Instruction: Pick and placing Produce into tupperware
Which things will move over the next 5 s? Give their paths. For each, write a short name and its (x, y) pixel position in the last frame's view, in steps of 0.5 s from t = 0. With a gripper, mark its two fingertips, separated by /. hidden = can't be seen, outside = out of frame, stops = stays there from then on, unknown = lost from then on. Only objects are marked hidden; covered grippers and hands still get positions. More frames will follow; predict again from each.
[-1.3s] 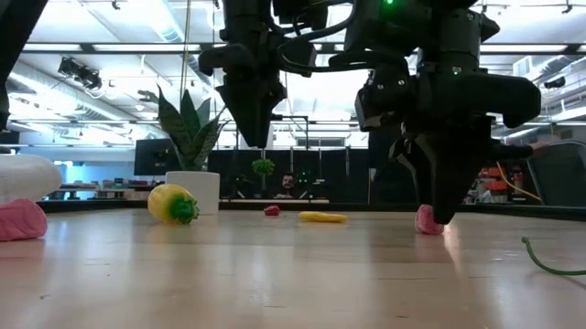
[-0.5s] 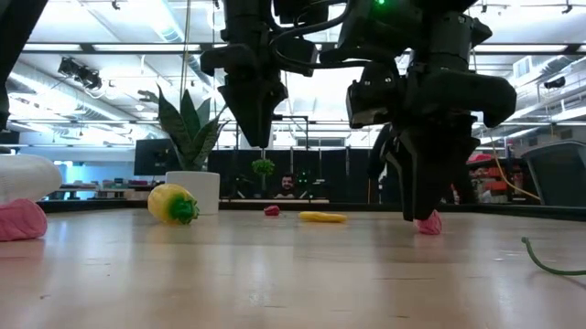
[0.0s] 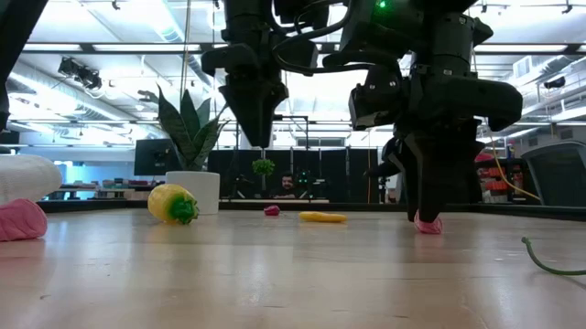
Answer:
pink toy produce: (428, 220) (440, 158) (452, 95) (464, 33) hidden hidden hidden hidden hidden hidden hidden
robot's left gripper: (265, 147)/(257, 146) (265, 147)/(258, 146) (265, 147)/(258, 146) (265, 147)/(260, 146) (261, 143)/(262, 140) (234, 133)/(230, 125) (197, 119)/(184, 105) (177, 89)/(181, 59) (160, 73)/(166, 32) (173, 72)/(181, 31) (179, 74)/(184, 35)
robot's right gripper: (425, 219)/(414, 220) (426, 221)/(418, 220) (422, 220)/(421, 220) (456, 29)/(455, 34) outside outside outside outside outside outside outside

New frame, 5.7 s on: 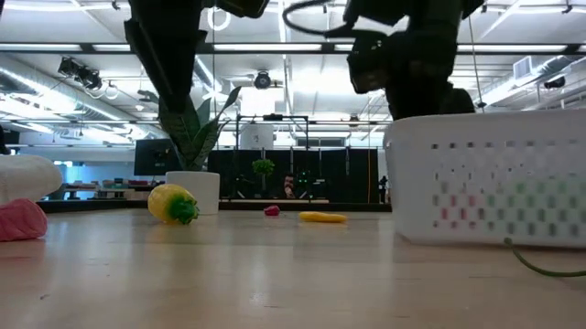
pink toy produce: (457, 210) (436, 209) stops
yellow toy pineapple: (172, 204) (172, 204) (172, 204) (172, 204) (172, 204) (172, 204) (168, 204) (163, 204) (168, 201) (264, 102) (414, 21)
robot's left gripper: (175, 111)/(179, 94) (177, 123)/(177, 114) (196, 131)/(181, 133) (194, 135)/(168, 133) (207, 143)/(185, 140) (182, 178)/(141, 182) (185, 191)/(144, 195) (173, 208)/(132, 213) (171, 209)/(140, 214) (249, 141)/(233, 142) outside
robot's right gripper: (402, 162)/(402, 162) (388, 126)/(389, 131) outside/(344, 7) outside outside outside outside outside outside outside outside/(448, 8)

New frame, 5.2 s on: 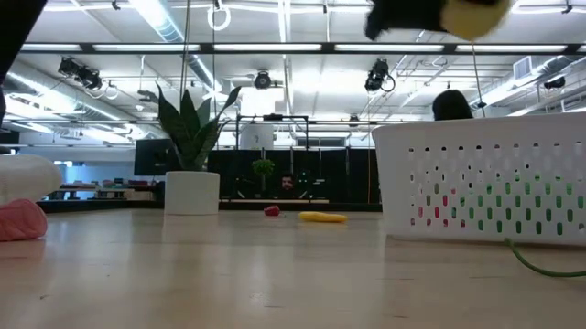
yellow toy pineapple: (474, 9) (480, 132) (455, 192) stops
robot's left gripper: (471, 27)/(494, 0) (473, 149)/(502, 137) (460, 160)/(496, 146) (331, 88)/(328, 86) (280, 161)/(270, 163) (270, 191)/(262, 194) (279, 195)/(272, 195) (277, 207)/(272, 208) (274, 207)/(269, 207) (274, 212)/(274, 212) (329, 132)/(329, 131)

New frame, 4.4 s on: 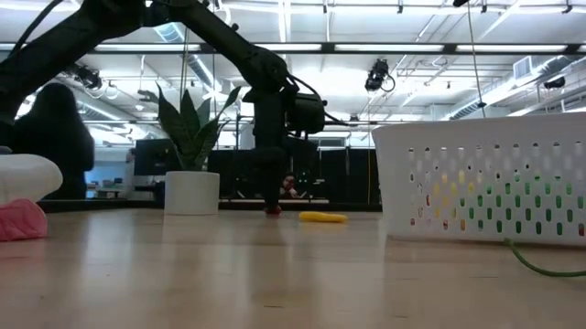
long yellow toy vegetable: (322, 217) (322, 217) (322, 217) (322, 217) (322, 217) (322, 217) (322, 217) (323, 217) (323, 217) (361, 151) (407, 69)
robot's left gripper: (274, 213)/(274, 213) (304, 158)/(304, 158) (438, 58)/(438, 57) (474, 151)/(488, 145) (424, 122)/(443, 109) (323, 150)/(319, 151) (330, 157)/(329, 156) (322, 195)/(318, 194) (313, 220)/(307, 220) (319, 221)/(319, 221) (367, 93)/(367, 93)
robot's right gripper: outside/(456, 6) outside/(456, 6) (462, 9)/(469, 17) (465, 8)/(472, 17) (473, 4)/(479, 14) (492, 10)/(496, 20) (519, 52)/(526, 64) (517, 44)/(523, 58) (517, 44)/(523, 58) (517, 44)/(523, 58) outside/(510, 6)

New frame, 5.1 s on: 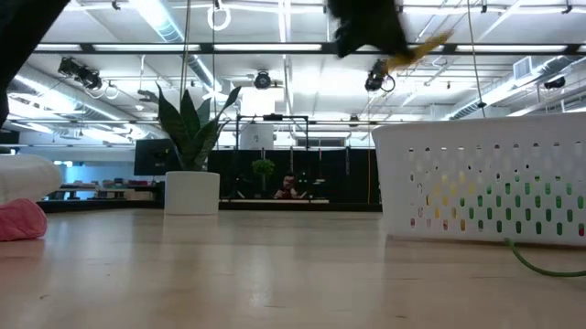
yellow toy pineapple: (455, 195) (455, 195) (455, 195) (455, 195) (455, 195) (455, 195) (455, 195) (476, 195) (475, 196) (472, 197) (469, 198)
white perforated basket: (487, 179) (487, 179) (487, 179) (487, 179) (487, 179) (487, 179) (487, 179) (509, 182) stops
robot's left gripper: (404, 62)/(404, 61) (492, 116)/(495, 114) (474, 144)/(501, 127) outside outside outside outside stops
robot's right gripper: outside outside outside outside outside (556, 67)/(538, 121) (509, 172)/(512, 190) (520, 229)/(525, 231) (538, 200)/(539, 214) (536, 88)/(528, 128) outside

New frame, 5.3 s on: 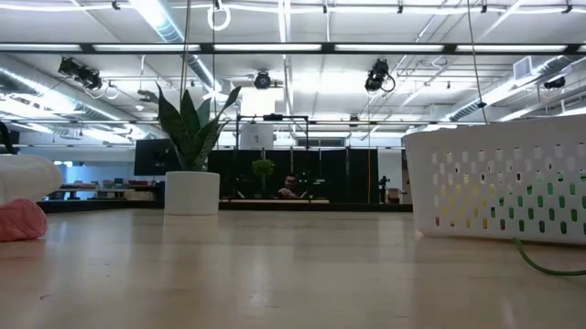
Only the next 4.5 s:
robot's right gripper: outside outside outside outside outside outside outside outside (569, 126)/(570, 128) (553, 128)/(553, 134)

